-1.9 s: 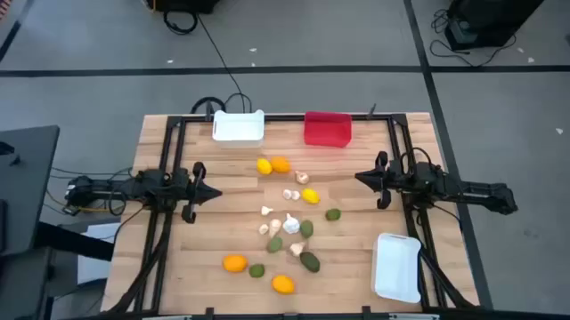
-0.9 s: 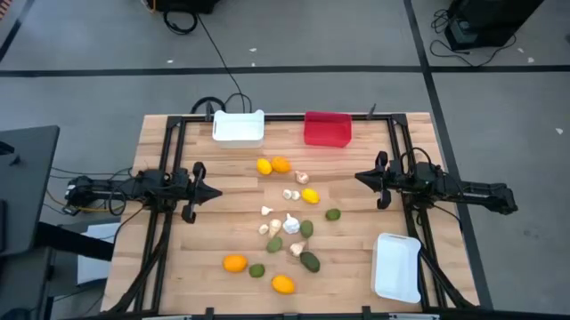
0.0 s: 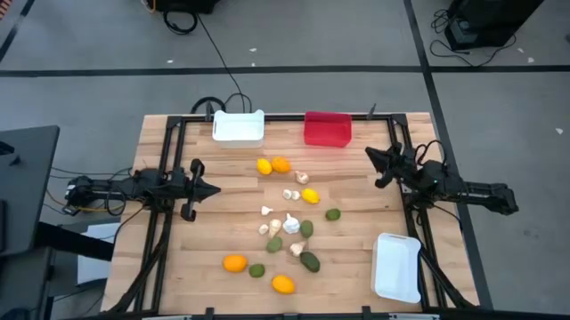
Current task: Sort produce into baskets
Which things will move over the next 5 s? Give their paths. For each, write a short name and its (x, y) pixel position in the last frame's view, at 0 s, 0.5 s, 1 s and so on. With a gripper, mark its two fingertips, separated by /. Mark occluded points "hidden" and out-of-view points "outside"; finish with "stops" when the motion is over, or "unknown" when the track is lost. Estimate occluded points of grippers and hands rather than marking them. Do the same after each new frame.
round green lime: (333, 214) (333, 214) (333, 214) (333, 214) (333, 214) hidden hidden hidden (401, 253) stops
robot's left gripper: (220, 190)/(220, 190) (221, 175)/(221, 175) (231, 176)/(231, 176) (233, 169)/(233, 169) (234, 170)/(234, 170) (240, 181)/(240, 182) (250, 184)/(250, 186) (256, 182)/(257, 190) (256, 181)/(257, 189) (255, 187)/(256, 194) (254, 195)/(255, 203)
robot's right gripper: (365, 149)/(366, 148) (345, 175)/(345, 170) (332, 207)/(330, 196) (334, 219)/(333, 205) (336, 223)/(335, 209) (335, 214)/(335, 206) (374, 232)/(378, 224) (396, 258)/(403, 249) (364, 239)/(372, 229) (306, 230)/(311, 218) (300, 234)/(307, 224)

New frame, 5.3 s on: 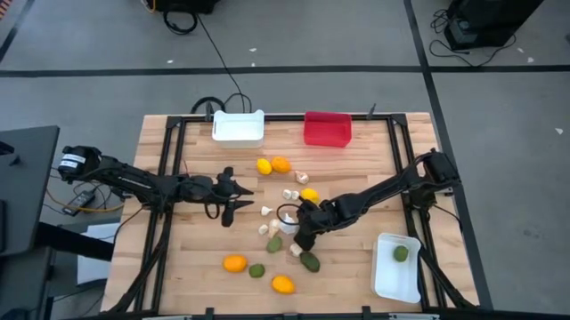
small green avocado: (274, 244) (274, 244) (274, 244) (274, 244) (274, 244) (274, 244) (277, 243) (280, 242) (298, 249) (304, 250) (307, 249)
robot's left gripper: (254, 194)/(254, 202) (252, 194)/(253, 202) (254, 192)/(255, 200) (263, 203)/(263, 210) (277, 229)/(277, 240) (271, 237)/(273, 251) (272, 237)/(275, 250) (280, 241)/(282, 248) (300, 245)/(299, 254) (303, 236)/(302, 245) (306, 233)/(306, 243)
robot's right gripper: (302, 235)/(309, 226) (310, 225)/(315, 218) (363, 227)/(369, 220) (394, 251)/(401, 241) (391, 259)/(403, 246) (385, 256)/(395, 243) (384, 256)/(394, 243) (361, 251)/(370, 237) (320, 244)/(327, 230) (310, 247)/(313, 233) (308, 243)/(310, 234)

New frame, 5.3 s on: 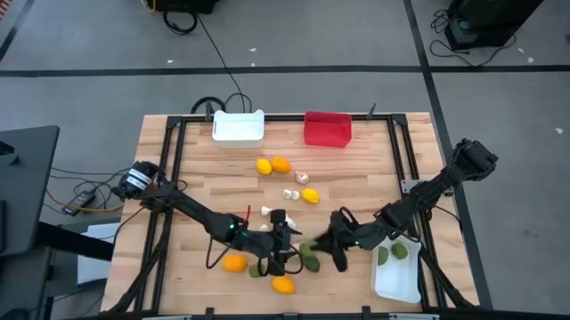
small green avocado: (308, 248) (365, 270) hidden hidden (404, 268) (404, 268) (404, 268) (404, 268) (404, 268) (404, 268) hidden
round green lime: (256, 270) hidden hidden hidden hidden hidden hidden (312, 236) (333, 247) (366, 270) hidden
robot's left gripper: (301, 233)/(301, 249) (281, 251)/(279, 269) (277, 258)/(274, 275) (260, 257)/(257, 273) (256, 253)/(255, 268) (283, 239)/(283, 248) (310, 231)/(309, 241) (312, 228)/(311, 238) (300, 240)/(296, 255) (311, 251)/(306, 266) (314, 248)/(309, 265)
robot's right gripper: (312, 250)/(312, 246) (366, 272)/(366, 268) (393, 274)/(393, 268) (392, 261)/(397, 251) (379, 260)/(384, 251) (342, 244)/(345, 234) (312, 243)/(314, 231) (302, 237)/(304, 227) (326, 250)/(327, 244) (368, 275)/(369, 269) (391, 268)/(395, 258)

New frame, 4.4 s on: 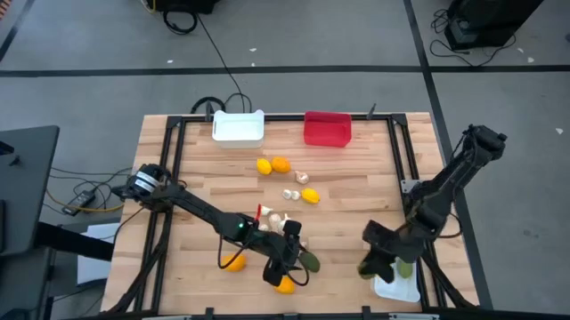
round green lime: (366, 270) hidden hidden (393, 284) stops
large dark green avocado: (310, 261) (310, 261) (316, 258) (323, 255) (327, 253) (330, 248) (357, 259) (399, 279) hidden (388, 254) (388, 257)
robot's left gripper: (308, 251)/(303, 266) (313, 248)/(309, 265) (314, 253)/(308, 270) (316, 250)/(314, 260) (328, 244)/(326, 256) (328, 240)/(327, 253) (305, 224)/(305, 242) (289, 220)/(290, 236) (294, 221)/(296, 237) stops
robot's right gripper: (360, 273)/(361, 266) (392, 269)/(396, 260) (381, 267)/(386, 257) (363, 264)/(366, 252) (332, 261)/(333, 245) (329, 256)/(330, 245) (364, 272)/(364, 263) (401, 285)/(403, 275) (398, 273)/(402, 264) (398, 268)/(400, 257) (399, 269)/(403, 257)

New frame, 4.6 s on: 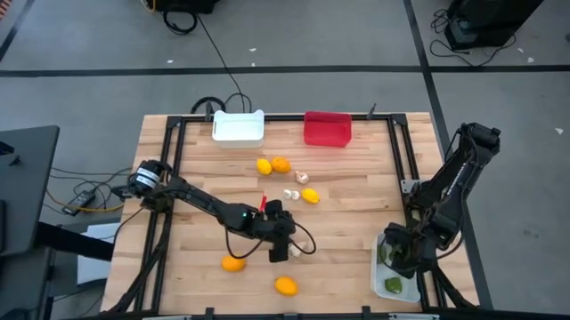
large dark green avocado: (388, 254) (388, 258) (388, 262) (388, 267) (389, 271) stops
yellow lemon: (310, 196) (310, 196) (310, 196) (310, 196) (310, 196) (310, 196) (309, 194) (303, 182) (302, 147) (313, 121) hidden
robot's left gripper: (291, 222)/(293, 238) (293, 222)/(295, 238) (293, 221)/(295, 238) (293, 222)/(295, 238) (291, 220)/(292, 236) (282, 202)/(283, 219) (267, 186)/(267, 203) (255, 167)/(259, 182) (261, 174)/(263, 189) (259, 161)/(264, 175) (260, 163)/(265, 177)
robot's right gripper: (397, 263)/(401, 253) (397, 269)/(401, 257) (395, 273)/(396, 260) (391, 268)/(392, 253) (380, 270)/(382, 253) (333, 207)/(342, 194) (309, 200)/(315, 188) (305, 193)/(309, 185) (298, 145)/(305, 138) (311, 126)/(323, 120) (281, 158)/(289, 142)

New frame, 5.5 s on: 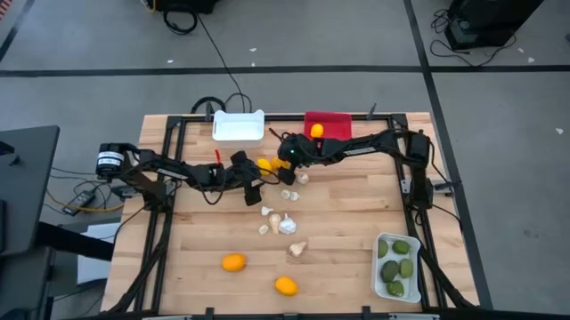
orange citrus fruit: (281, 164) (281, 162) (285, 159) (303, 138) (321, 116) hidden (337, 126) stops
yellow lemon: (264, 166) (264, 166) (264, 166) (264, 166) (264, 166) (264, 166) (268, 168) (273, 171) hidden hidden (314, 188)
robot's left gripper: (260, 168)/(265, 182) (260, 169)/(265, 183) (259, 170)/(265, 183) (259, 173)/(264, 187) (258, 173)/(263, 186) (254, 166)/(260, 179) (262, 165)/(266, 177) (272, 173)/(275, 184) (283, 176)/(285, 188) (278, 177)/(281, 189) (273, 182)/(275, 195)
robot's right gripper: (277, 170)/(285, 153) (282, 164)/(286, 157) (287, 162)/(291, 156) (300, 136)/(304, 130) (323, 120)/(328, 115) (307, 138)/(319, 127) (278, 166)/(286, 154) (276, 173)/(284, 161) (292, 178)/(300, 167) (307, 188)/(310, 173) (315, 196)/(314, 180)

